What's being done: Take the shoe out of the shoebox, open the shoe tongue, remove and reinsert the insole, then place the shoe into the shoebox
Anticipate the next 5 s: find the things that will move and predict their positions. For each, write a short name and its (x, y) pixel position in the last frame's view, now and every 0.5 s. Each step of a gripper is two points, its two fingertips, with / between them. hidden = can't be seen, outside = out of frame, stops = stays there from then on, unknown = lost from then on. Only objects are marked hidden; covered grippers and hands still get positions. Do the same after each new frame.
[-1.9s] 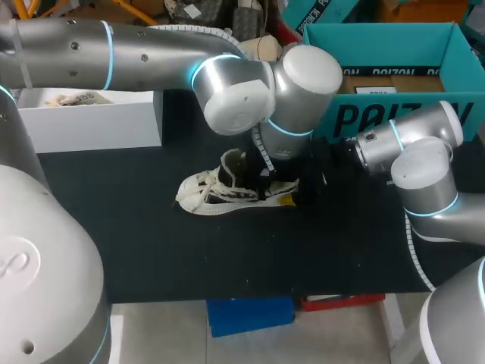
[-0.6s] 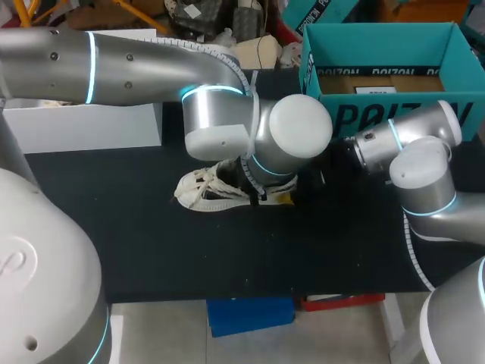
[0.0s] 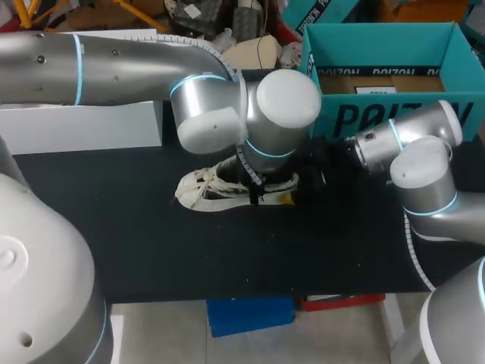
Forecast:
blue and white insole: hidden hidden hidden (244, 187) (247, 186) (252, 185) (265, 180) (289, 162) (302, 141) (294, 130) (292, 118)
robot's left gripper: (244, 190)/(244, 190) (243, 184)/(243, 184) (254, 182)/(254, 188) (258, 180)/(258, 195) (268, 177)/(268, 191) (275, 179)/(275, 184) (289, 181)/(289, 184) (316, 154)/(317, 157) (318, 122)/(318, 125) (313, 120)/(313, 122) (299, 91)/(299, 92)

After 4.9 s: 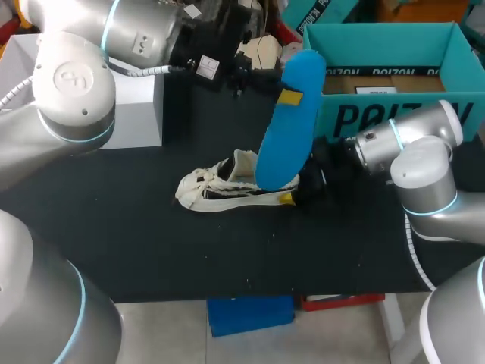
blue and white insole: (290, 123) (299, 96) (308, 82) (318, 67) stops
robot's left gripper: (301, 97)/(301, 98) (298, 64)/(299, 65) (307, 33)/(307, 35) (318, 26)/(318, 28) stops
robot's right gripper: (277, 200)/(274, 177) (277, 200)/(274, 177) (277, 200)/(274, 177) (277, 200)/(274, 177) (284, 196)/(280, 168) (288, 182)/(281, 155) (281, 186)/(275, 160) (276, 193)/(271, 166) (272, 197)/(267, 169) (268, 193)/(261, 164) (279, 193)/(275, 163)

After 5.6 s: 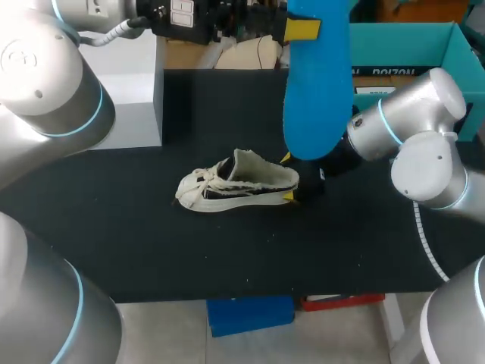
black and white canvas sneaker: (237, 185) (237, 185) (237, 185) (237, 185) (237, 185) (237, 185) (237, 185) (237, 185) (237, 185) (245, 175) (264, 165)
robot's right gripper: (283, 198)/(281, 169) (283, 200)/(281, 171) (283, 199)/(278, 171) (290, 192)/(284, 166) (283, 175)/(278, 148) (263, 174)/(257, 147) (253, 178)/(247, 152) (248, 177)/(245, 162) (248, 170)/(247, 169) (251, 166)/(251, 165) (284, 137)/(285, 136)

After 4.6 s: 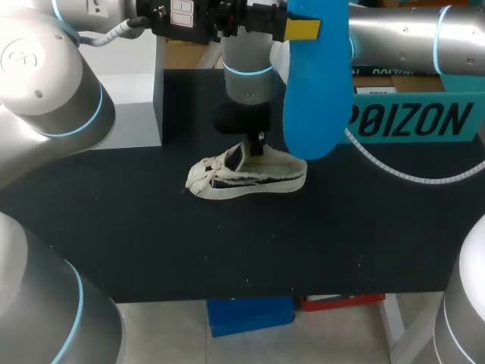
black and white canvas sneaker: (247, 172) (268, 163) (281, 156) (274, 154) (263, 149) (253, 149) (245, 155) (246, 162) (248, 169) stops
robot's right gripper: (256, 159)/(256, 158) (290, 139)/(290, 138) (291, 146)/(293, 145) (286, 146)/(288, 145) (271, 145)/(273, 145) (252, 142)/(254, 142) (252, 149)/(253, 149) (255, 165)/(257, 165) (248, 159)/(272, 161) (252, 132)/(287, 141) (264, 132)/(294, 145)

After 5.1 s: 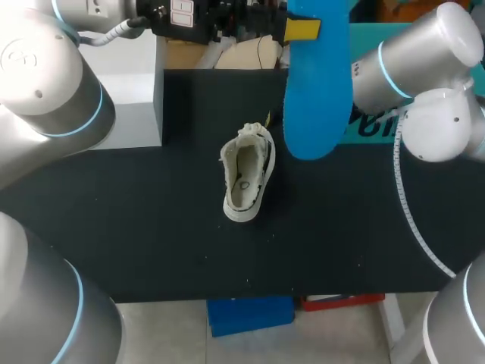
blue and white insole: (318, 67) (318, 67) (321, 64) (318, 70) (296, 109) (301, 117) (287, 159) (271, 202) (265, 217) (259, 223) (243, 216)
robot's left gripper: (318, 26)/(318, 28) (318, 26)/(318, 28) (318, 26)/(318, 28) (324, 58)/(323, 62) (299, 90)/(299, 93) (298, 95)/(298, 98) (288, 147)/(287, 150) (265, 203)/(265, 207) (262, 213)/(262, 217) (256, 233)/(256, 237) (241, 233)/(241, 235)
robot's right gripper: (266, 127)/(296, 142) (276, 117)/(296, 141) (281, 115)/(292, 140) stops

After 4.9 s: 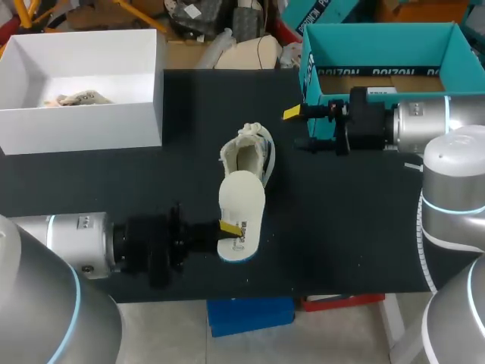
blue and white insole: (241, 215) (252, 216) (238, 211) (235, 190) (246, 163) (250, 157) stops
robot's left gripper: (240, 233)/(240, 236) (250, 237)/(250, 239) (240, 242)/(240, 243) (238, 218)/(238, 220) (250, 186)/(249, 187) (256, 180)/(256, 181) (256, 180)/(256, 182) (256, 180)/(256, 182) (256, 180)/(256, 182) (251, 172)/(247, 177) (242, 165)/(219, 172)
robot's right gripper: (284, 117)/(291, 142) (284, 117)/(291, 142) (284, 117)/(291, 142) (283, 117)/(291, 142) (283, 117)/(291, 142) (283, 117)/(291, 142) (261, 134)/(268, 153) (248, 144)/(251, 153) (253, 143)/(254, 146) stops

